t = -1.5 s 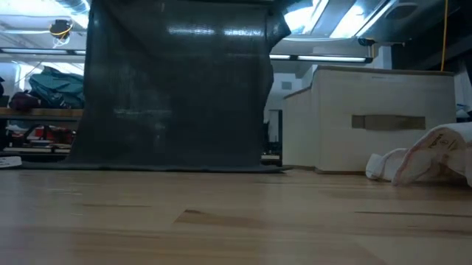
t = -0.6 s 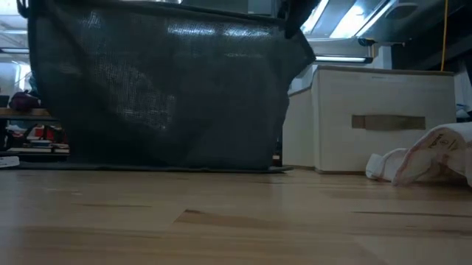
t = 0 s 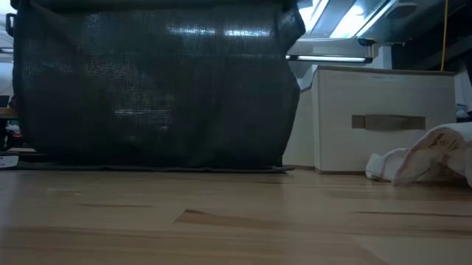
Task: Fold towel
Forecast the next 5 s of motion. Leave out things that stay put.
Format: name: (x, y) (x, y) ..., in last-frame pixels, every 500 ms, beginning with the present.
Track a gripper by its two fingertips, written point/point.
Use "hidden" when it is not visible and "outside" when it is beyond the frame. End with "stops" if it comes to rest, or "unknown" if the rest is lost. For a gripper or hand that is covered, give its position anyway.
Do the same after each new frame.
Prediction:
dark gray towel: (156, 88) (154, 104) (152, 120) (146, 134) (149, 144) (144, 157) (144, 159) (144, 160) (144, 160) (145, 162) (133, 169)
robot's left gripper: (48, 14)/(48, 14) (49, 29)/(49, 29) (71, 85)/(71, 85) (67, 104)/(67, 104) (78, 124)/(78, 124) (72, 121)/(81, 120) (77, 125)/(89, 122) (70, 128)/(76, 126) (59, 143)/(59, 143) (37, 169)/(37, 169) (24, 185)/(24, 185)
robot's right gripper: (287, 6)/(287, 6) (296, 47)/(296, 47) (272, 70)/(272, 70) (257, 102)/(257, 102) (252, 108)/(252, 108) (254, 107)/(253, 105) (256, 113)/(256, 110) (250, 109)/(247, 108) (243, 135)/(243, 135) (242, 153)/(242, 153) (227, 162)/(227, 162)

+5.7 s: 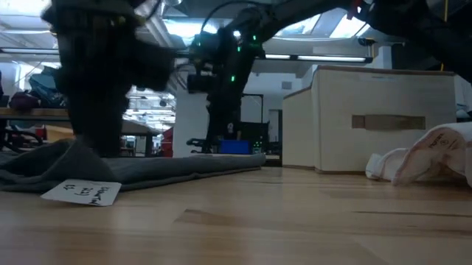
dark gray towel: (111, 169) (111, 169) (109, 169) (107, 169) (110, 175) (111, 177) (111, 177) (111, 177) (111, 179) (113, 183) (118, 185)
robot's left gripper: (112, 152)/(112, 152) (72, 127)/(72, 127) (16, 160)/(16, 160) outside outside outside outside outside outside outside outside
robot's right gripper: (208, 134)/(208, 134) (191, 113)/(191, 113) (156, 124)/(156, 124) (173, 180)/(173, 180) (220, 193)/(220, 193) (206, 93)/(206, 93) (199, 33)/(198, 48) (169, 56)/(167, 72) (148, 138)/(151, 134) (162, 222)/(160, 196) (157, 211)/(157, 210)

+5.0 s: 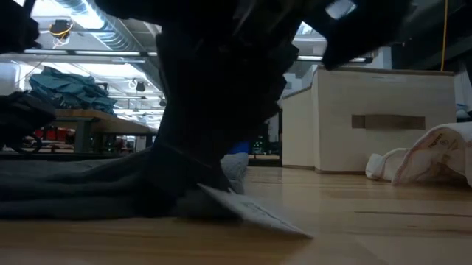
dark gray towel: (118, 185) (119, 146) (119, 107) (126, 124) (129, 147) (126, 157) (123, 166) (122, 170) stops
robot's left gripper: outside outside outside (33, 89)/(33, 89) (75, 114)/(73, 115) (119, 118)/(113, 126) (55, 139)/(41, 141) outside outside (4, 174)/outside outside
robot's right gripper: (157, 211)/(157, 210) outside outside (185, 44)/(185, 44) (194, 89)/(194, 89) (201, 106)/(206, 101) (229, 128)/(228, 131) (193, 117)/(194, 122) (201, 140)/(197, 132) (202, 170)/(198, 156) (199, 185)/(196, 174)

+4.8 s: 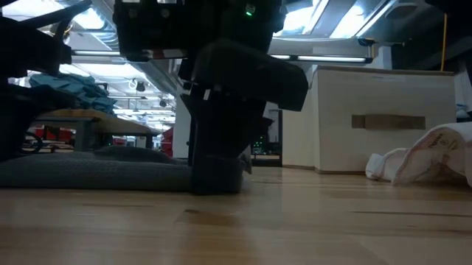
dark gray towel: (122, 171) (124, 174) (131, 114) (139, 109) (140, 99) (143, 116) (145, 133) (135, 148) (124, 159) stops
robot's left gripper: (1, 189)/outside outside outside outside outside (70, 80)/(70, 80) (94, 110)/(94, 111) (90, 140)/(89, 140) (104, 149)/(104, 149) (105, 140)/(98, 151) (82, 119)/(75, 126)
robot's right gripper: (199, 184)/(195, 168) (196, 181)/(196, 181) outside outside outside (223, 34)/(224, 34) (218, 67)/(222, 66) (227, 125)/(235, 116) (209, 130)/(219, 126) (203, 132)/(212, 131) (204, 134)/(213, 131)

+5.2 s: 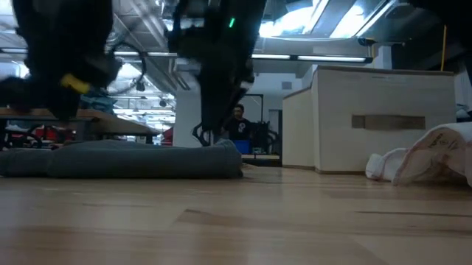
dark gray towel: (122, 160) (122, 160) (122, 160) (122, 160) (122, 160) (138, 160) (136, 158) stops
robot's left gripper: (73, 115)/(67, 120) (108, 55)/(107, 54) (122, 26)/(120, 25) (180, 61)/(179, 61) (204, 141)/(204, 141) (191, 160)/(191, 160) (160, 158)/(160, 158) (151, 154)/(151, 154) (175, 113)/(175, 113) (228, 94)/(228, 93) (298, 74)/(298, 64)
robot's right gripper: (208, 120)/(215, 119) (274, 10)/(276, 12) outside outside (370, 12)/(368, 26) (341, 23)/(340, 39) (327, 30)/(327, 46) (326, 30)/(326, 46) (324, 31)/(325, 46) (321, 23)/(322, 39) (315, 9)/(316, 27)

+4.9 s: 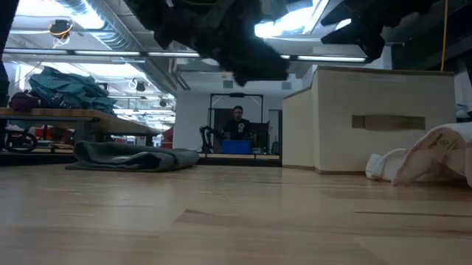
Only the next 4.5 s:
white towel with red stripes: (429, 157) (429, 157) (429, 157) (429, 157) (429, 157) (429, 159) (431, 155) (428, 144) (398, 124) (289, 103)
robot's left gripper: (286, 75)/(285, 66) (324, 92)/(326, 85) (325, 78)/(328, 69) (307, 109)/(311, 100) (290, 130)/(293, 125) (281, 141)/(281, 139) (280, 141)/(281, 139) (279, 141)/(280, 138) (252, 82)/(251, 78) outside
robot's right gripper: (319, 18)/(319, 35) outside/(310, 6) (355, 30)/(359, 53) (420, 56)/(433, 79) (421, 92)/(436, 105) (445, 132)/(456, 129) (455, 124)/(460, 115) (448, 108)/(448, 108) (341, 44)/(341, 44) outside

